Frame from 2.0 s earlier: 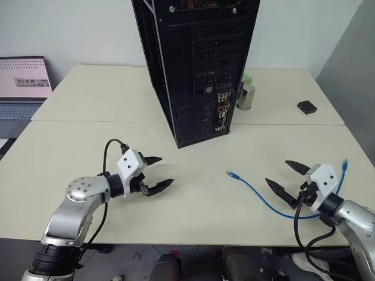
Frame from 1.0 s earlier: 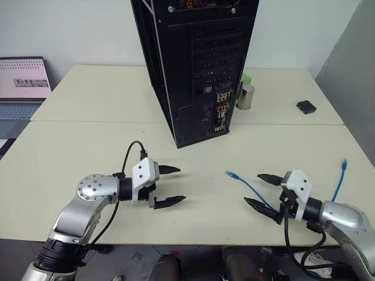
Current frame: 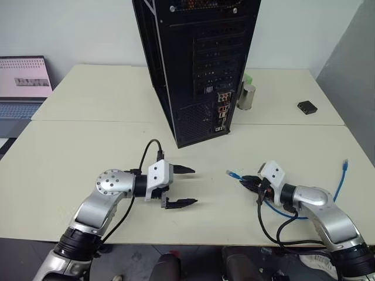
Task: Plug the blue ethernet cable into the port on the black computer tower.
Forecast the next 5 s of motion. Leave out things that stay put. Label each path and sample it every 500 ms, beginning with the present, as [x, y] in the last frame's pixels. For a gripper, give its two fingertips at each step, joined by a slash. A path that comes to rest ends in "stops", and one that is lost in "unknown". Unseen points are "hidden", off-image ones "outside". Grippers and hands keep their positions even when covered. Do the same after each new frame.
blue ethernet cable: [292, 217] [285, 212] [281, 210] [280, 210] [280, 212] [281, 212] [281, 209] [279, 208] [277, 207] [274, 198] [271, 190]
left gripper: [196, 172]/[198, 200] [205, 168]/[207, 196] [211, 168]/[212, 190] [212, 175]/[212, 184] [214, 179]/[213, 184] [217, 176]/[216, 182] [219, 169]/[216, 176] [216, 166]/[213, 173] [210, 162]/[212, 169] [196, 151]/[209, 161] [182, 141]/[206, 153]
right gripper: [241, 177]/[239, 181] [229, 179]/[228, 183] [223, 181]/[222, 184] [222, 181]/[221, 184] [227, 175]/[224, 185] [231, 167]/[223, 186] [223, 168]/[214, 182] [219, 170]/[214, 177] [221, 164]/[218, 167] [225, 147]/[222, 150] [230, 130]/[226, 133]

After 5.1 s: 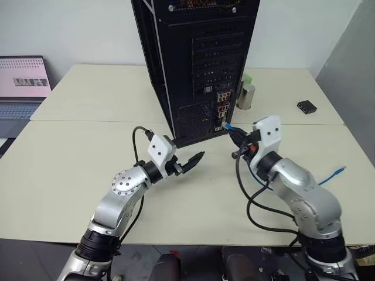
blue ethernet cable: [271, 188] [268, 186] [267, 183] [262, 181] [264, 181] [264, 180] [264, 179] [263, 178] [261, 178] [259, 177] [257, 175]
left gripper: [179, 139]/[205, 152] [175, 134]/[202, 146] [172, 131]/[200, 143] [173, 131]/[201, 143] stops
right gripper: [231, 127]/[227, 130] [232, 123]/[228, 126] [236, 120]/[231, 122] [227, 121]/[223, 124] [230, 120]/[226, 122] [230, 117]/[226, 119] [230, 117]/[226, 119] [228, 116]/[224, 118] [227, 116]/[223, 118] [224, 113]/[219, 116] [222, 110]/[218, 114]

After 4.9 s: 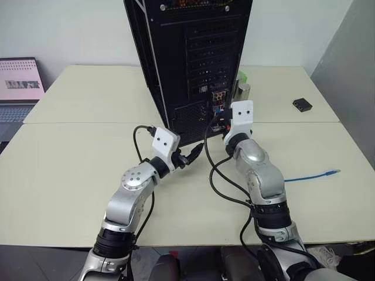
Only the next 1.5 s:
left gripper: [176, 131]/[203, 143] [176, 131]/[203, 143] [173, 130]/[201, 142] [172, 129]/[190, 144]
right gripper: [223, 111]/[219, 114] [219, 108]/[215, 112] [231, 115]/[218, 126] [246, 117]/[226, 132]

